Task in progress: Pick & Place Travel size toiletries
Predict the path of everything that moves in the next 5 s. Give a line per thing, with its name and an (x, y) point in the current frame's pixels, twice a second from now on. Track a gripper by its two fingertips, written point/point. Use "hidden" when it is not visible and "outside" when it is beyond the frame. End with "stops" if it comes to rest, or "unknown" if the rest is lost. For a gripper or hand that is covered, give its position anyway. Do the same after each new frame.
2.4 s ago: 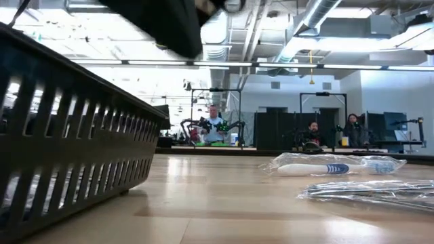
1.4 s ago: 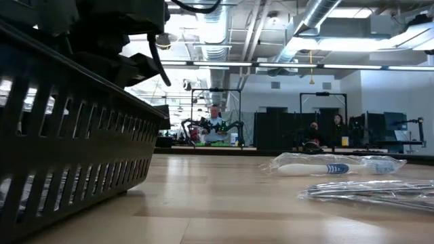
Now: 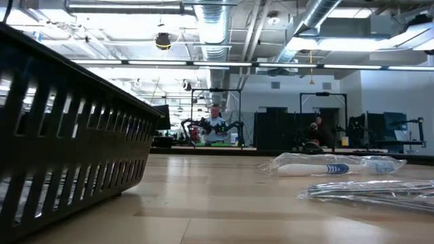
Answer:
plastic-wrapped metal nail clipper: (377, 194) (377, 194) (377, 194) (377, 194) (377, 194) (377, 194) (377, 194) (378, 190) (369, 181) stops
robot's right gripper: outside (421, 81)/(386, 134) (428, 175)/(404, 182) outside outside/(346, 46) (430, 99)/(428, 100) outside (391, 210)/(391, 210) (334, 132)/(334, 132) (367, 146)/(363, 145) (372, 160)/(368, 152)

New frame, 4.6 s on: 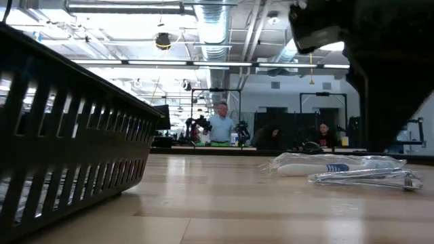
plastic-wrapped metal nail clipper: (366, 179) (366, 179) (367, 179) (369, 180) (370, 180) (314, 148) (221, 41) hidden (78, 30) (71, 66) hidden
robot's right gripper: (366, 149)/(362, 146) (373, 161)/(368, 151) (361, 160)/(357, 151) (372, 186)/(362, 171) (379, 205)/(370, 190) (339, 175)/(338, 173) (232, 45)/(233, 46) outside (77, 13)/(77, 13) (56, 96)/(56, 96) (65, 113)/(68, 113)

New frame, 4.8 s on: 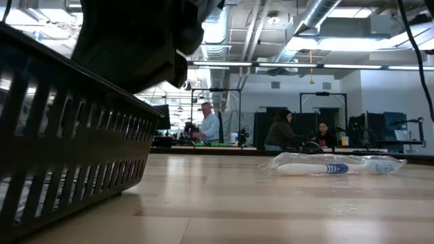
plastic-wrapped blue and white toothbrush: (334, 165) (334, 165) (334, 165) (334, 165) (334, 165) (334, 165) (335, 165) (335, 164) (335, 164) (312, 113) hidden
robot's left gripper: outside outside outside outside (258, 43)/(258, 43) (310, 136)/(320, 144) (305, 148)/(317, 153) (295, 156)/(306, 163) (287, 166)/(290, 168) (284, 127)/(285, 127) (233, 16)/(233, 15)
robot's right gripper: (66, 111)/(66, 111) (41, 99)/(65, 108) (126, 82)/(130, 83) outside outside outside outside outside outside outside outside

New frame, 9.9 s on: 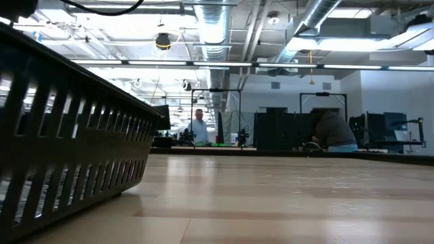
robot's left gripper: outside outside outside outside outside outside (136, 39)/(131, 28) (121, 51)/(115, 40) (112, 58)/(105, 50) (108, 48)/(94, 36) (114, 58)/(106, 49)
robot's right gripper: outside outside outside outside (321, 12)/(316, 22) (300, 47)/(294, 56) (315, 69)/(312, 77) (322, 85)/(320, 91) (322, 87)/(321, 95) (319, 76)/(320, 91) (319, 76)/(320, 91)

